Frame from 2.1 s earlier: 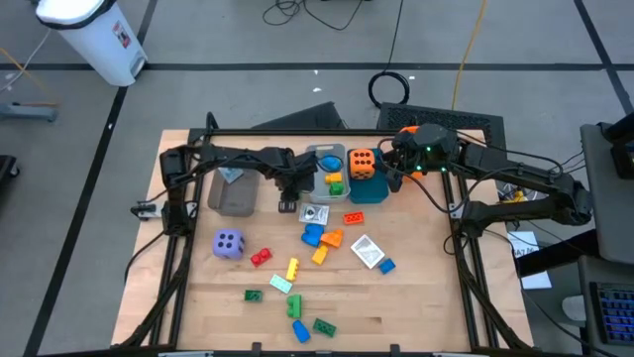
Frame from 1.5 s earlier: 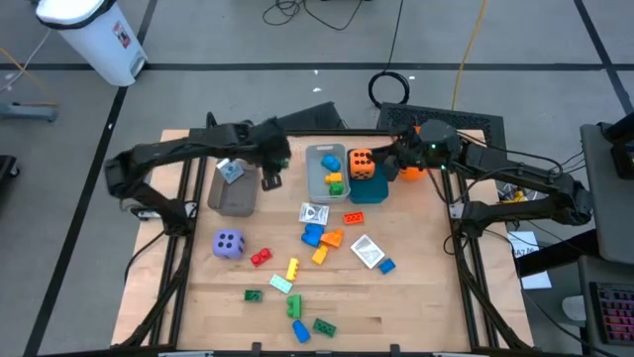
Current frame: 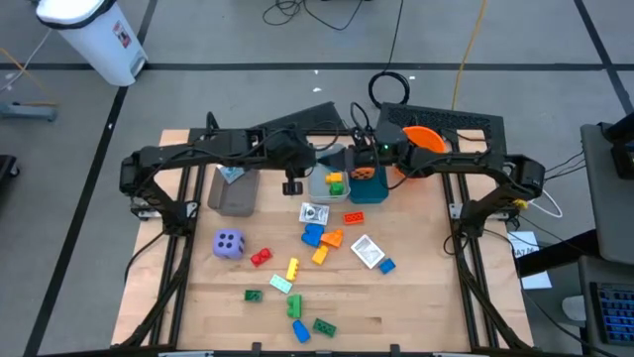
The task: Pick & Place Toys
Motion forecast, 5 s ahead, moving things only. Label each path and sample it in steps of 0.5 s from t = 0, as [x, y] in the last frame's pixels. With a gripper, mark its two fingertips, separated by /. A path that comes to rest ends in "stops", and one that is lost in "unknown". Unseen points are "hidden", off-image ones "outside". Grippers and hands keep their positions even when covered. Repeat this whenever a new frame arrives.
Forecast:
small green block: hidden hidden hidden hidden hidden [323, 160] [324, 162] [322, 174] [322, 180] [325, 188] [326, 189]
robot's left gripper: [311, 156]/[311, 165] [319, 156]/[319, 166] [320, 157]/[321, 164] [321, 157]/[321, 164] [320, 151]/[322, 164] [315, 149]/[318, 163] [288, 110]/[292, 123] [290, 118]/[293, 130] [289, 119]/[293, 131] [291, 127]/[294, 139] [282, 178]/[285, 191]
robot's right gripper: [318, 160]/[321, 159] [317, 162]/[320, 161] [317, 163]/[320, 163] [318, 163]/[320, 163] [320, 156]/[322, 156] [326, 160]/[329, 158] [320, 163]/[324, 160] [316, 178]/[319, 171] [318, 183]/[321, 174] [317, 175]/[321, 163] [326, 171]/[329, 155]

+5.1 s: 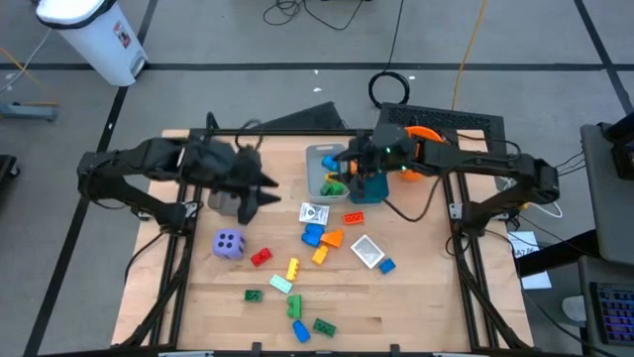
red block: [261, 257] [261, 257] [261, 257] hidden hidden hidden hidden hidden hidden hidden [296, 249]
robot's left gripper: [277, 188]/[280, 201] [257, 238]/[261, 252] [250, 240]/[258, 250] [254, 241]/[262, 251] [255, 248]/[263, 258] [255, 251]/[262, 261] [253, 254]/[260, 264] [254, 252]/[260, 263] [254, 253]/[258, 260] [262, 256]/[266, 264] [286, 248]/[288, 257]
robot's right gripper: [328, 178]/[331, 163] [320, 223]/[324, 207] [320, 225]/[325, 210] [322, 222]/[328, 209] [326, 225]/[332, 212] [330, 229]/[335, 215] [330, 229]/[335, 215] [329, 229]/[335, 216] [329, 229]/[335, 215] [330, 229]/[335, 215] [322, 244]/[323, 229]

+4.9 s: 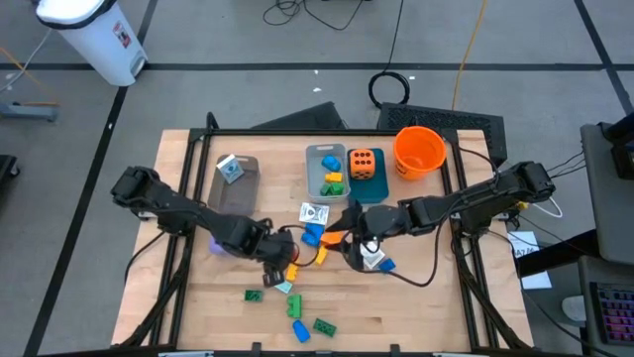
red block: [292, 253] [305, 240] [313, 237] [315, 236] [315, 235] [314, 231] [318, 185] [321, 179] [323, 176] [319, 186] [317, 189]
robot's left gripper: [281, 252]/[283, 260] [300, 238]/[302, 248] [310, 235]/[311, 244] [310, 234]/[311, 244] [310, 233]/[312, 245] [305, 226]/[306, 241] [277, 185]/[278, 199] [269, 174]/[268, 188] [290, 184]/[290, 198] stops
robot's right gripper: [324, 245]/[325, 231] [321, 247]/[322, 228] [313, 247]/[314, 227] [315, 245]/[316, 228] [316, 242]/[317, 233] [315, 235]/[316, 227] [318, 190]/[321, 183] [327, 166]/[331, 160] [324, 179]/[328, 173] [320, 192]/[323, 186] [319, 193]/[323, 183]

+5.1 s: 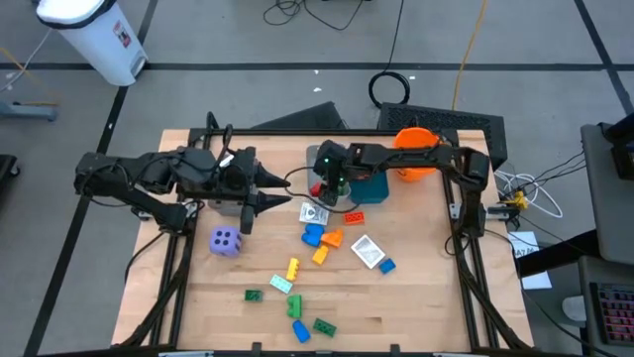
dark green brick: [253, 296] [253, 296] [253, 296] [253, 296] hidden hidden hidden hidden hidden hidden [284, 249]
robot's left gripper: [291, 184]/[292, 198] [287, 196]/[287, 209] [279, 251]/[279, 265] [247, 277]/[246, 291] [244, 285]/[243, 299] [245, 283]/[244, 303] [251, 284]/[250, 304] [251, 283]/[251, 303] [252, 286]/[252, 298] [265, 281]/[266, 291] [286, 241]/[287, 251]
robot's right gripper: [319, 191]/[323, 179] [318, 174]/[323, 161] [324, 225]/[325, 211] [328, 259]/[329, 246] [329, 261]/[330, 248] [329, 261]/[330, 248] [328, 257]/[330, 244] [327, 253]/[329, 241] [327, 251]/[329, 239] [326, 251]/[328, 239] [321, 231]/[327, 228]

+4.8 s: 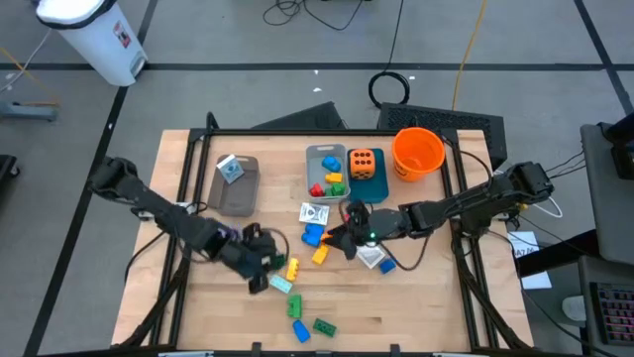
dark green brick: [277, 261] [294, 232] hidden hidden hidden hidden [314, 171] [318, 159] hidden hidden hidden
robot's left gripper: [277, 256]/[279, 266] [298, 223]/[300, 233] [309, 222]/[310, 233] [322, 219]/[323, 230] [321, 217]/[322, 230] [306, 203]/[307, 221] [265, 171]/[266, 191] [266, 178]/[266, 198] [275, 186]/[277, 205] stops
robot's right gripper: [323, 239]/[327, 233] [319, 228]/[324, 226] [317, 223]/[321, 222] [318, 226]/[323, 224] [319, 223]/[321, 222] [316, 211]/[317, 210] [311, 177]/[313, 176] [318, 152]/[321, 149] [316, 177]/[319, 174] [319, 177]/[323, 174] [316, 175]/[323, 169]

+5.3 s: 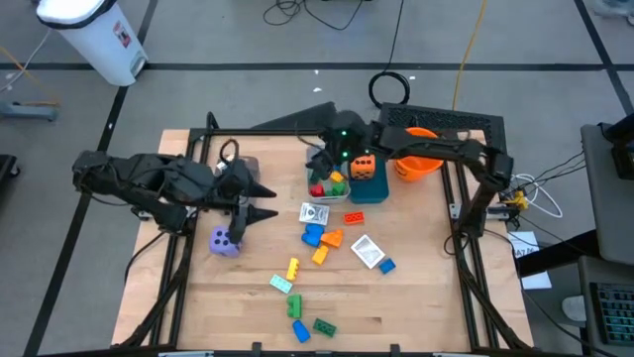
robot's left gripper: [277, 197]/[279, 214] [289, 241]/[289, 260] [292, 273]/[294, 292] [281, 269]/[293, 279] [285, 267]/[298, 275] [282, 269]/[295, 276] [282, 270]/[294, 276] [286, 274]/[292, 277] stops
robot's right gripper: [306, 167]/[311, 160] [311, 218]/[312, 205] [330, 265]/[330, 252] [342, 282]/[342, 267] [355, 290]/[355, 275] [356, 286]/[357, 270] stops

